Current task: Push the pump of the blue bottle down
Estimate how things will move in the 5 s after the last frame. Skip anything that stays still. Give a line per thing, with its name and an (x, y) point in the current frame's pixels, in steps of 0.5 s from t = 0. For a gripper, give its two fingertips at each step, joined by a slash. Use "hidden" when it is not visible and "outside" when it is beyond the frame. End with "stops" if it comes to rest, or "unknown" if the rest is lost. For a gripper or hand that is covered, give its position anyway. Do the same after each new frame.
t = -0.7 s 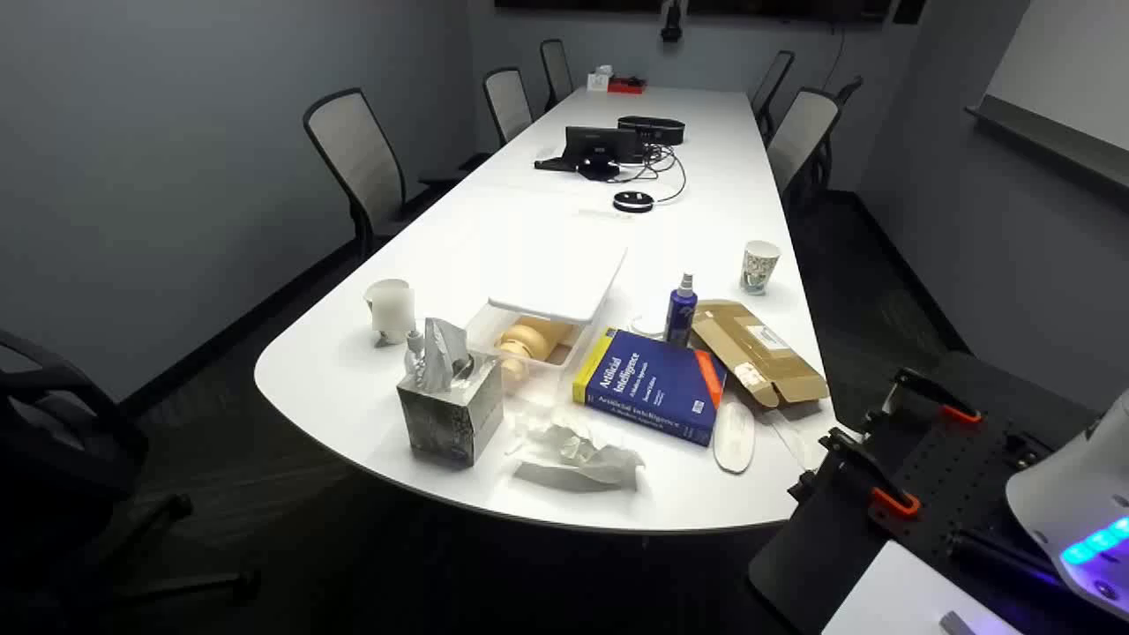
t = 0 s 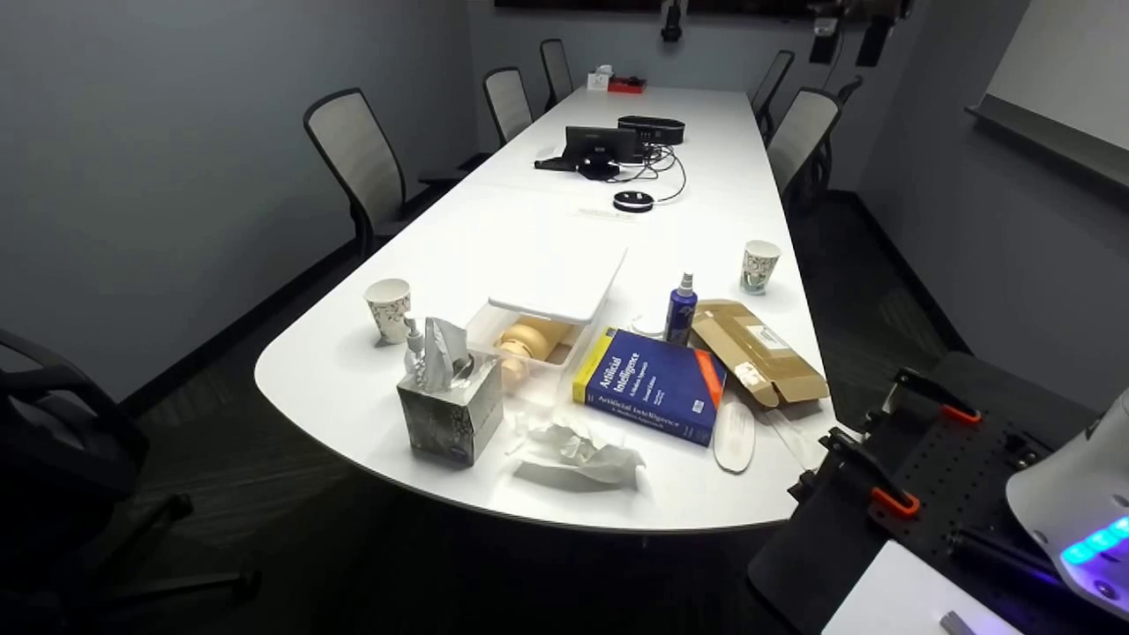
black robot gripper: (820, 62)/(866, 65) (748, 145)/(798, 145) (676, 228)/(730, 224) (686, 247)/(716, 245) (694, 258)/(700, 258) (687, 263)/(694, 263) (685, 269)/(690, 269) (686, 272)/(691, 272) (685, 275)/(690, 275) (686, 282)/(692, 282) (689, 284)/(695, 284)

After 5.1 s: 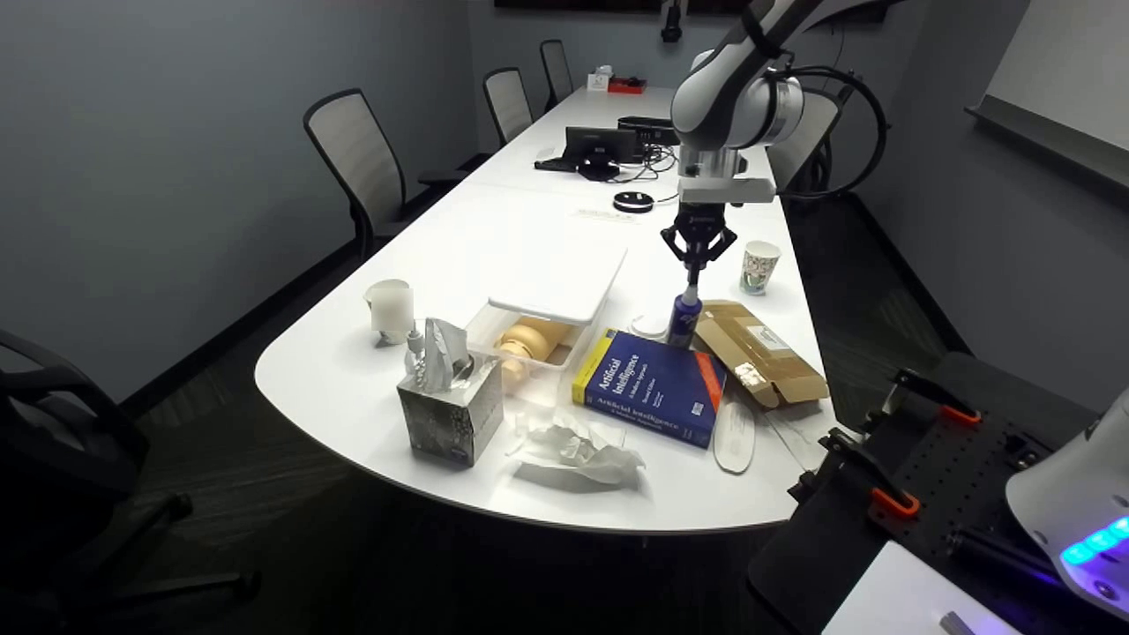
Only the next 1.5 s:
black robot gripper: (690, 284)/(695, 284) (692, 273)/(697, 273) (690, 253)/(696, 253) (690, 216)/(705, 216)

